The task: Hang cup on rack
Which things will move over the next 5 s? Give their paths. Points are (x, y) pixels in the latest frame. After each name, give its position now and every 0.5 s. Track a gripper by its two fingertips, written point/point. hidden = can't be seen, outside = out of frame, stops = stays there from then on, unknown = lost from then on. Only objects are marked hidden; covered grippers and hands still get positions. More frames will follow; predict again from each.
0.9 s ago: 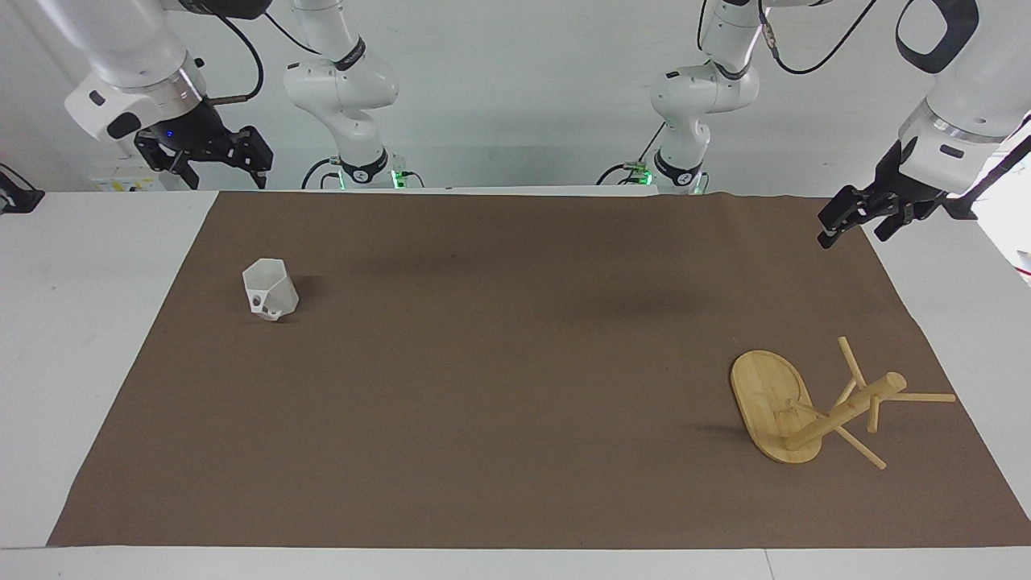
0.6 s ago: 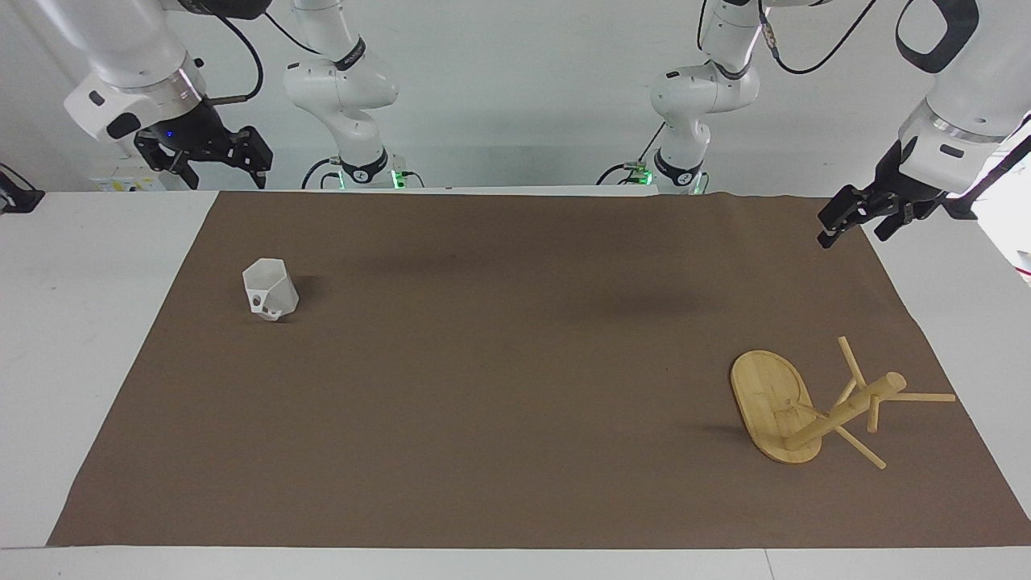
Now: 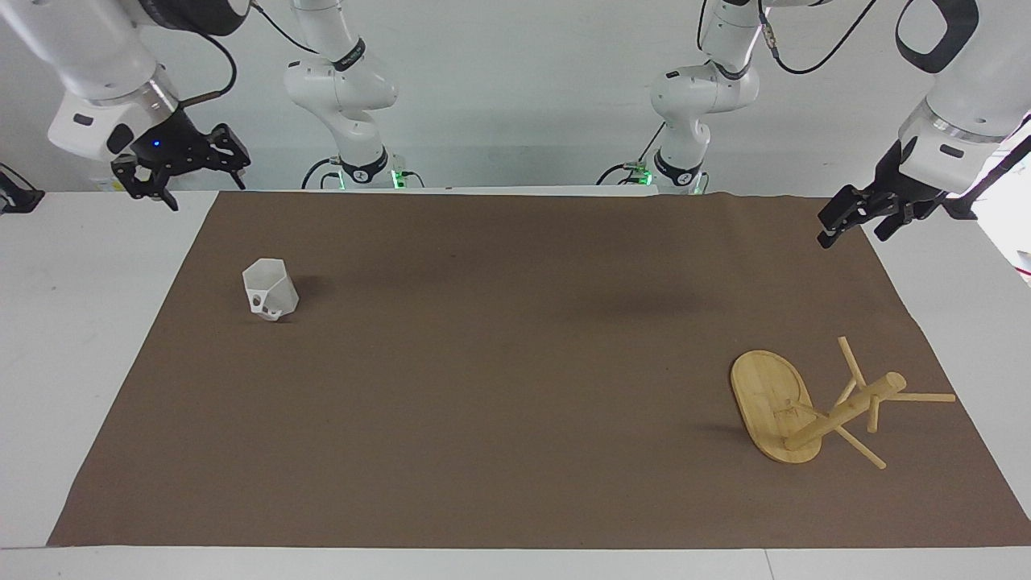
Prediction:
white faceted cup: (271, 288) (271, 288) (271, 288) (271, 288) (271, 288) (271, 288) (277, 287) (342, 305) (440, 327) (527, 328) (552, 325)
robot's left gripper: (827, 242)/(880, 235) (827, 242)/(880, 235) (827, 242)/(880, 235) (827, 242)/(880, 235) (827, 242)/(880, 235) (826, 242)/(879, 235) (825, 242)/(878, 235) (827, 242)/(879, 235) (783, 245)/(837, 238) (607, 262)/(659, 249) (566, 290)/(615, 276)
robot's right gripper: (181, 204)/(243, 186) (151, 284)/(185, 239) (209, 303)/(224, 262) (248, 308)/(260, 270) (259, 306)/(271, 270) (268, 308)/(279, 272) (284, 304)/(291, 274) (327, 320)/(333, 288) (449, 353)/(455, 314) (545, 352)/(553, 314) (554, 350)/(561, 312)

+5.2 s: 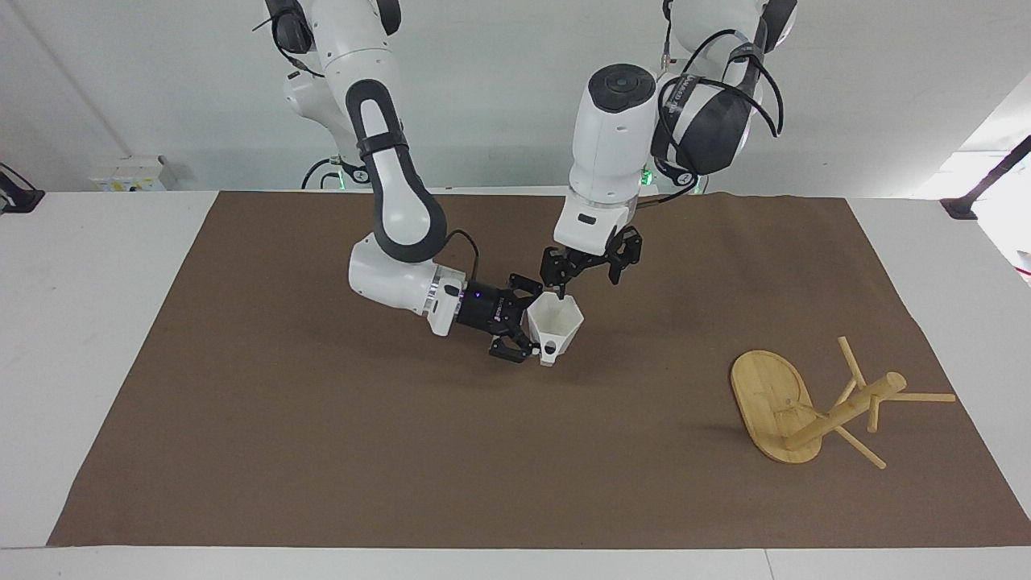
white faceted cup: (554, 325) (556, 329) (553, 333) (577, 347) (626, 360) (686, 365) (725, 379) (766, 397) (783, 407) (793, 424) (793, 420)
robot's left gripper: (562, 297)/(610, 283) (553, 313)/(580, 305) (568, 318)/(572, 316) (591, 329)/(593, 328) (648, 350)/(650, 348) (707, 339)/(708, 339) (737, 362)/(738, 361) (774, 375)/(774, 374) (795, 377)/(795, 376) (817, 370)/(825, 350) (836, 308)/(874, 286)
robot's right gripper: (556, 351)/(563, 313) (557, 350)/(565, 312) (553, 354)/(561, 317) (537, 363)/(548, 317) (385, 355)/(395, 308) (235, 282)/(257, 233) (189, 241)/(242, 207) (180, 190)/(243, 183) (203, 184)/(265, 183) stops

